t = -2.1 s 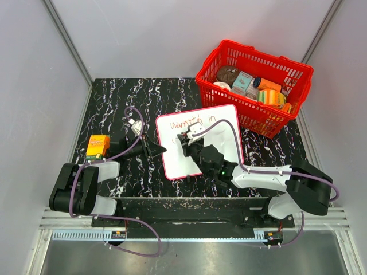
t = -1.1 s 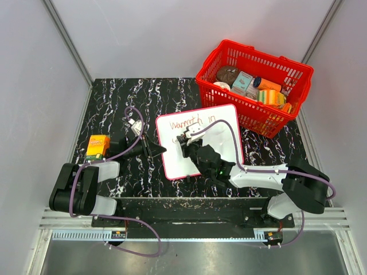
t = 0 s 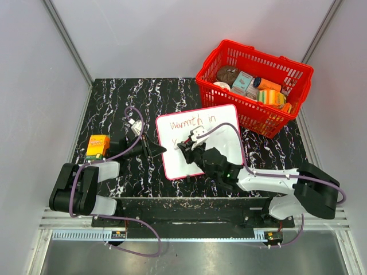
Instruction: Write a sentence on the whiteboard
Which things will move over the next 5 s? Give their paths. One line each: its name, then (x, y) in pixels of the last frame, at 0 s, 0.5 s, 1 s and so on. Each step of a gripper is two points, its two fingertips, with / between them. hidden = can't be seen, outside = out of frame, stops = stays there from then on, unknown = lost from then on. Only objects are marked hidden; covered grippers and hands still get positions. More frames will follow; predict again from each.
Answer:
red marker: (183, 143) (190, 134) (192, 131) (190, 132) (189, 133) (188, 134) (190, 135) (189, 131) (191, 131) stops
robot's right gripper: (180, 142)/(180, 142) (192, 126)/(193, 126) (184, 132)/(184, 131) (186, 130)/(187, 130) (186, 131)/(186, 131) (186, 134)/(186, 133) (188, 134)/(188, 134) (186, 130)/(186, 129) (190, 129)/(190, 129) stops

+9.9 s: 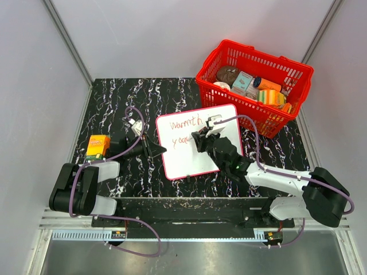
red marker: (197, 133) (197, 133) (197, 132) (197, 130) (200, 130) (203, 128) (208, 125) (210, 128) stops
robot's right gripper: (195, 132)/(195, 132) (195, 133)/(195, 133) (194, 130)/(194, 130) (195, 129)/(195, 129) (198, 129)/(198, 129) (200, 128)/(200, 127) (207, 123)/(208, 123) (208, 127)/(208, 127) stops

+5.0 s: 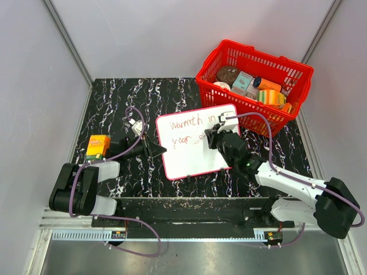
robot's right gripper: (208, 130)/(209, 130) (209, 131)/(209, 131) (207, 132)/(207, 132) (211, 129)/(211, 129) (213, 129)/(214, 129) (214, 126)/(214, 126) (212, 127)/(212, 127) (212, 130)/(213, 130) (214, 130)/(214, 129) (213, 126)/(213, 126) (216, 123)/(216, 123)

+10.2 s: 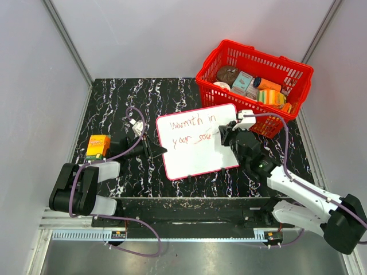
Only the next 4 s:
red marker: (224, 127) (223, 122) (221, 120) (222, 123) (223, 127) (224, 130) (225, 129) (229, 129) (232, 131)
robot's left gripper: (166, 149)/(167, 150) (166, 149)/(167, 150) (166, 149)/(167, 150) (166, 149)/(167, 150) (166, 149)/(167, 150) (166, 149)/(167, 150) (166, 149)/(167, 150) (166, 149)/(167, 150) (158, 141)/(167, 146)
robot's right gripper: (222, 126)/(223, 126) (221, 120)/(222, 120) (220, 119)/(220, 119) (221, 122)/(221, 122) (221, 126)/(221, 126) (222, 130)/(222, 130) (224, 129)/(224, 129) (229, 123)/(229, 123) (231, 129)/(231, 129)

